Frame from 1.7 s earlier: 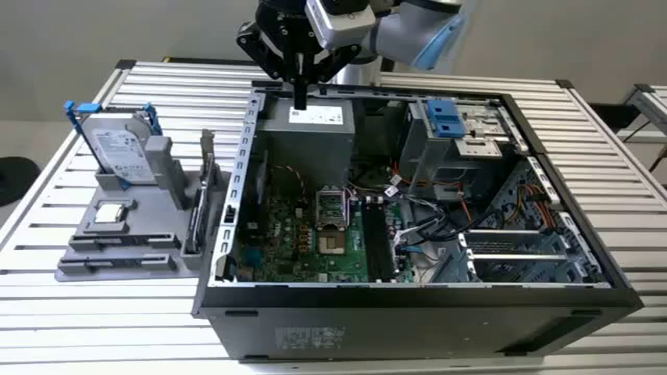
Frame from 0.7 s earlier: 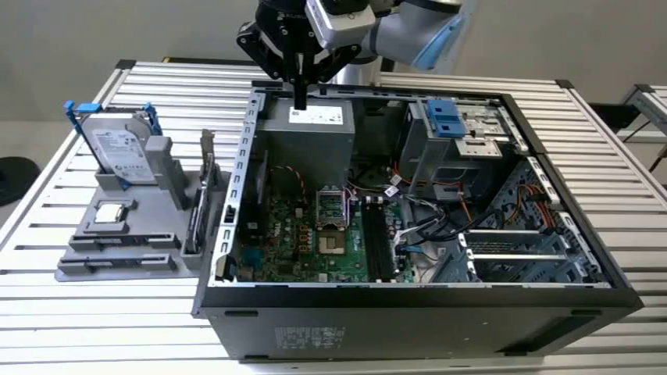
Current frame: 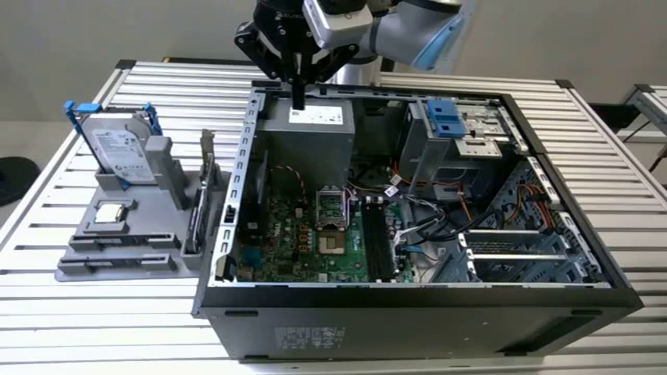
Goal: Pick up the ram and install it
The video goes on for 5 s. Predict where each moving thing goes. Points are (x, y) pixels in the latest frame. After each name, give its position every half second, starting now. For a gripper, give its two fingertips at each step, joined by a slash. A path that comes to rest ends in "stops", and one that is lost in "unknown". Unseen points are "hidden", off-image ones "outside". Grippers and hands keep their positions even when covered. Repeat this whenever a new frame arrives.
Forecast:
gripper: (300, 105)/(300, 105) (295, 105)/(295, 105) (292, 105)/(292, 105) (288, 105)/(288, 105) (283, 105)/(283, 105) (279, 105)/(279, 105) (274, 105)/(274, 105) (270, 104)/(270, 104) (266, 104)/(266, 104) (261, 104)/(261, 104) (257, 104)/(257, 104)

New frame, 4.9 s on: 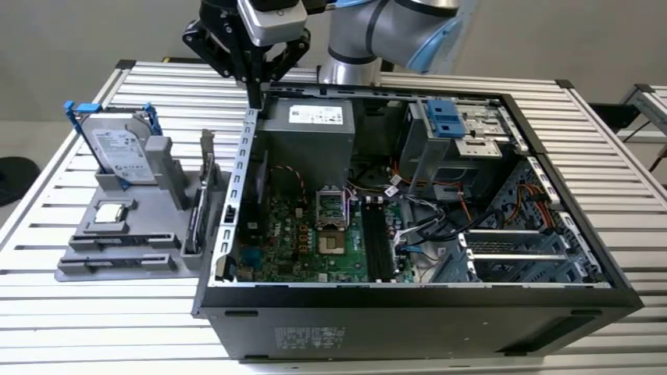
gripper: (258, 104)/(258, 104) (254, 104)/(254, 104) (250, 104)/(250, 104) (246, 104)/(246, 104) (243, 104)/(243, 104) (239, 104)/(239, 104) (235, 104)/(235, 104) (231, 103)/(231, 103) (227, 103)/(227, 103) (223, 103)/(223, 103) (218, 103)/(218, 103)

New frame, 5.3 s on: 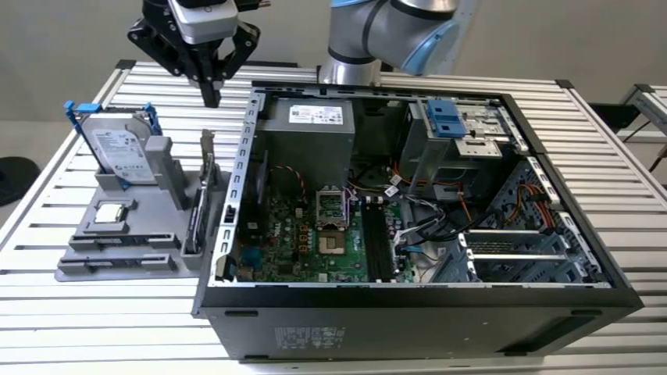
gripper: (215, 103)/(215, 103) (210, 103)/(210, 103) (205, 103)/(205, 103) (200, 102)/(200, 102) (195, 102)/(195, 102) (190, 102)/(190, 102) (184, 102)/(184, 102) (179, 102)/(179, 102) (174, 102)/(174, 102) (169, 102)/(169, 102) (163, 101)/(163, 101)

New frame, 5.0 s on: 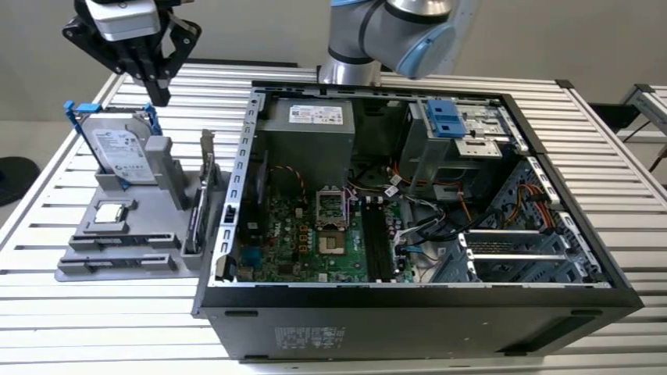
gripper: (163, 101)/(163, 101) (158, 101)/(158, 101) (152, 101)/(152, 101) (146, 101)/(146, 101) (141, 101)/(141, 101) (135, 101)/(135, 101) (128, 101)/(128, 101) (121, 100)/(121, 100) (115, 100)/(115, 100) (108, 100)/(108, 100) (101, 100)/(101, 100)

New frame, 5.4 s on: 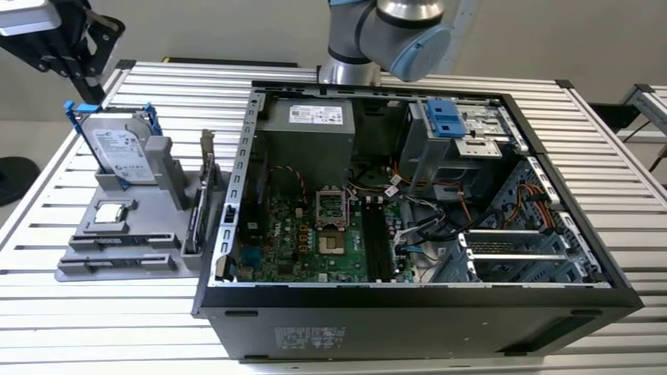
gripper: (96, 100)/(96, 100) (91, 99)/(91, 99) (88, 99)/(88, 99) (88, 99)/(88, 99) (87, 99)/(87, 99) (86, 102)/(86, 102) (83, 106)/(83, 106) (81, 109)/(81, 109) (79, 111)/(79, 111) (77, 114)/(77, 114) (74, 120)/(74, 120)

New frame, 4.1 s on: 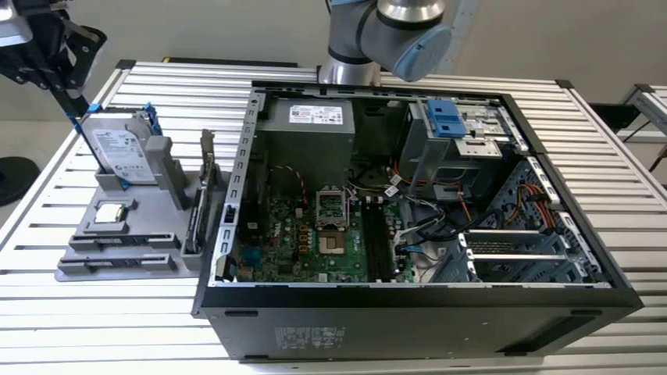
gripper: (79, 112)/(79, 112) (77, 115)/(77, 115) (73, 121)/(73, 121) (68, 128)/(68, 128) (65, 133)/(65, 133) (62, 138)/(62, 138) (60, 141)/(60, 141) (58, 143)/(58, 143) (57, 145)/(57, 145) (54, 148)/(54, 148) (52, 152)/(52, 152)

